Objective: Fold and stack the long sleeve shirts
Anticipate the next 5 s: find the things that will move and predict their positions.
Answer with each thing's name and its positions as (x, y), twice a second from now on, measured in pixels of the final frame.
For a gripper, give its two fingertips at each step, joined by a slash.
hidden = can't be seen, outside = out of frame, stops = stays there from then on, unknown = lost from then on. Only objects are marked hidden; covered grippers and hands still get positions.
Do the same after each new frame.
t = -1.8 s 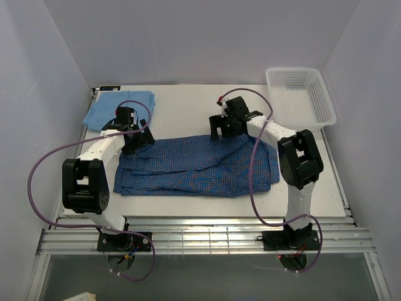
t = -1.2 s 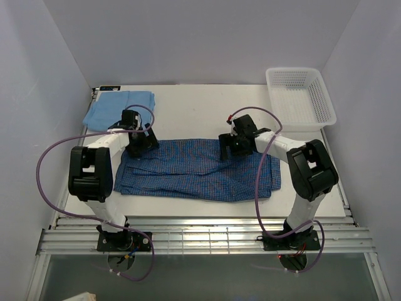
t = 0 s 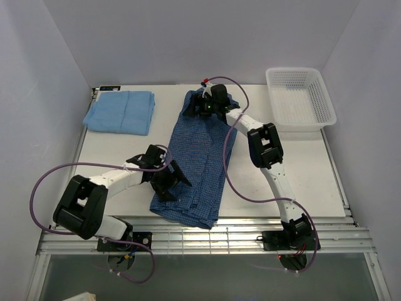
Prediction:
dark blue checkered shirt: (197, 159) (197, 159) (197, 159) (197, 155) (199, 142) (199, 142) (199, 142) (200, 139) (200, 126) (200, 119) (200, 116)
robot's left gripper: (176, 199)/(191, 185) (177, 173)/(194, 166) (149, 187)/(168, 179) (150, 192)/(168, 183) (154, 197)/(172, 188) (163, 198)/(175, 192) (170, 200)/(174, 198) (176, 186)/(176, 186) (180, 146)/(180, 146) (179, 119)/(179, 119) (181, 116)/(181, 116)
robot's right gripper: (183, 115)/(195, 114) (189, 113)/(204, 111) (205, 169)/(221, 164) (205, 159)/(221, 154) (206, 140)/(221, 134) (226, 198)/(240, 194) (216, 203)/(229, 201) (225, 191)/(225, 191) (223, 153)/(224, 153) (227, 120)/(227, 120) (226, 116)/(227, 116)

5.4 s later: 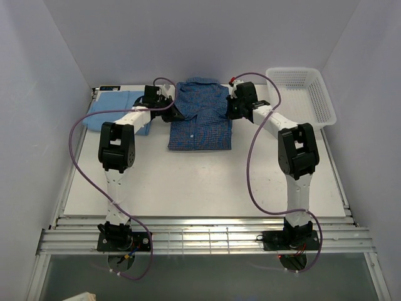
dark blue checkered shirt: (200, 115) (201, 116) (201, 116) (203, 119) (215, 128) (218, 146) (218, 148) (218, 148) (218, 148) (210, 148) (198, 143)
robot's left gripper: (184, 118)/(184, 118) (179, 120)/(191, 114) (185, 125)/(197, 119) (181, 152)/(193, 144) (175, 149)/(188, 141) (170, 140)/(183, 133) (166, 142)/(179, 134) (162, 171)/(175, 161) (176, 168)/(177, 167) (170, 159)/(170, 159) (164, 140)/(164, 140)
robot's right gripper: (227, 115)/(227, 115) (221, 117)/(233, 115) (205, 126)/(215, 124) (209, 145)/(220, 145) (197, 166)/(209, 161) (172, 180)/(184, 171) (169, 161)/(182, 152) (199, 142)/(214, 138) (203, 144)/(218, 140) (214, 142)/(215, 142) (193, 137)/(193, 137)

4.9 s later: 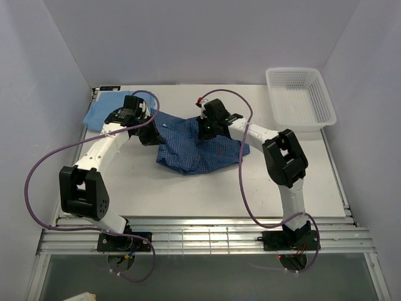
dark blue checkered shirt: (199, 144) (196, 142) (196, 141) (199, 140) (199, 140) (201, 140) (208, 140) (215, 138) (218, 141) (216, 139) (216, 139)
robot's left gripper: (164, 142)/(164, 142) (174, 134)/(174, 134) (180, 132)/(180, 132) (183, 134)/(183, 134) (188, 134)/(188, 134) (203, 132)/(203, 132) (217, 133)/(217, 133) (230, 131)/(230, 131) (234, 135)/(234, 135) (230, 124)/(242, 121) (199, 102)/(214, 98)
robot's right gripper: (199, 138)/(199, 138) (180, 146)/(180, 146) (181, 147)/(181, 147) (213, 127)/(223, 125) (233, 137)/(239, 136) (230, 144)/(233, 144) (235, 145)/(238, 144) (241, 145)/(243, 144) (242, 145)/(244, 144) (242, 137)/(260, 134) (209, 139)/(223, 128)

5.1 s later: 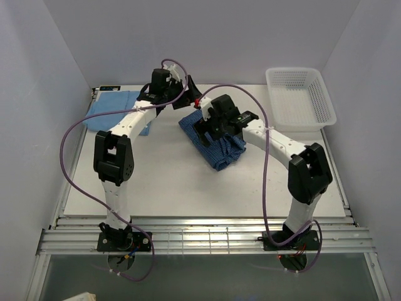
dark blue checkered shirt: (216, 139) (217, 140) (221, 138) (217, 139) (216, 145) (216, 145) (216, 145) (216, 145) (214, 146) (212, 147) (211, 148)
robot's left gripper: (191, 104)/(205, 99) (199, 125)/(209, 119) (199, 128)/(209, 122) (196, 132)/(207, 127) (186, 133)/(200, 127) (202, 142)/(216, 140) (204, 140)/(219, 140) (236, 137)/(251, 145) (231, 153)/(246, 159) (229, 157)/(245, 166) (228, 159)/(239, 165)
robot's right gripper: (201, 141)/(214, 129) (201, 142)/(215, 133) (233, 145)/(250, 141) (236, 148)/(251, 145) (234, 132)/(250, 127) (227, 138)/(242, 138) (234, 131)/(249, 132) (269, 132)/(287, 137) (264, 146)/(281, 149) (264, 149)/(282, 152) (265, 150)/(283, 153)

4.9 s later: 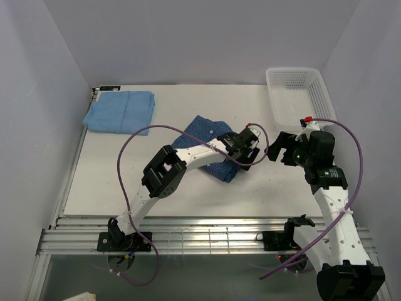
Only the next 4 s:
dark blue checkered shirt: (211, 148) (210, 148) (211, 142) (203, 108) (182, 94) (155, 97) (128, 99) (121, 107) (121, 110)
robot's left gripper: (228, 158)/(244, 168) (231, 159)/(231, 159) (225, 144)/(225, 144) (204, 102)/(204, 102) (175, 86)/(175, 86) (135, 84)/(136, 84) (113, 89)/(113, 89) (93, 103)/(106, 95) (88, 93)/(106, 86)

